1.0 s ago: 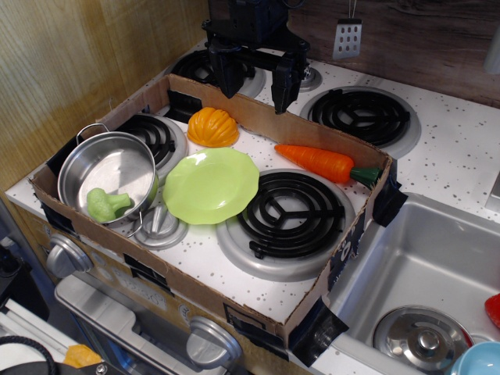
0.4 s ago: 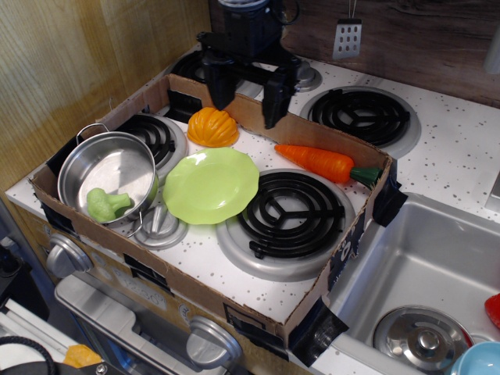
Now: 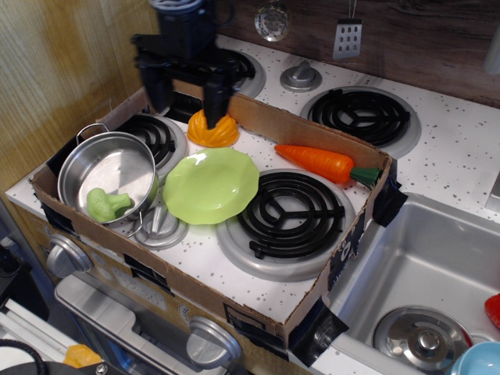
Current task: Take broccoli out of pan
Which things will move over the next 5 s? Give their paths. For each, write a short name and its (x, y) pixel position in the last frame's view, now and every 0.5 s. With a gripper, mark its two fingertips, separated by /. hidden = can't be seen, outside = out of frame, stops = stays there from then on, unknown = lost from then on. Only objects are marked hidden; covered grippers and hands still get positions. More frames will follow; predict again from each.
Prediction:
green toy broccoli: (107, 205) (107, 205) (107, 205) (107, 205) (102, 203) (100, 203) (98, 200) (82, 180) (89, 134) (182, 133) (263, 135)
black robot gripper: (161, 110)/(212, 127) (115, 132)/(165, 153) (70, 153)/(118, 178) (71, 166)/(113, 196) (77, 186)/(119, 213) (78, 191)/(116, 216) (87, 195)/(112, 213) (74, 180)/(98, 196) (84, 138)/(107, 152) (167, 138)/(200, 152) (242, 136)/(280, 152)

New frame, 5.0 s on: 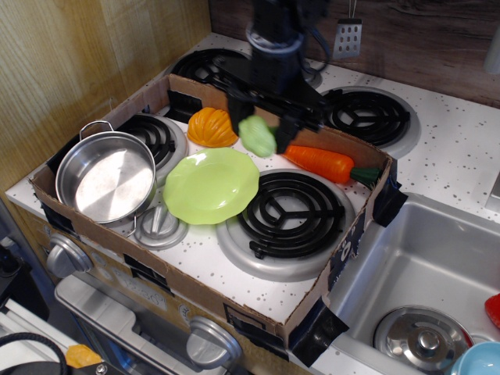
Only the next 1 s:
green toy broccoli: (263, 135) (278, 171) (292, 207)
black robot gripper: (242, 136)/(280, 152) (254, 159)/(300, 175) (265, 182)/(321, 198)

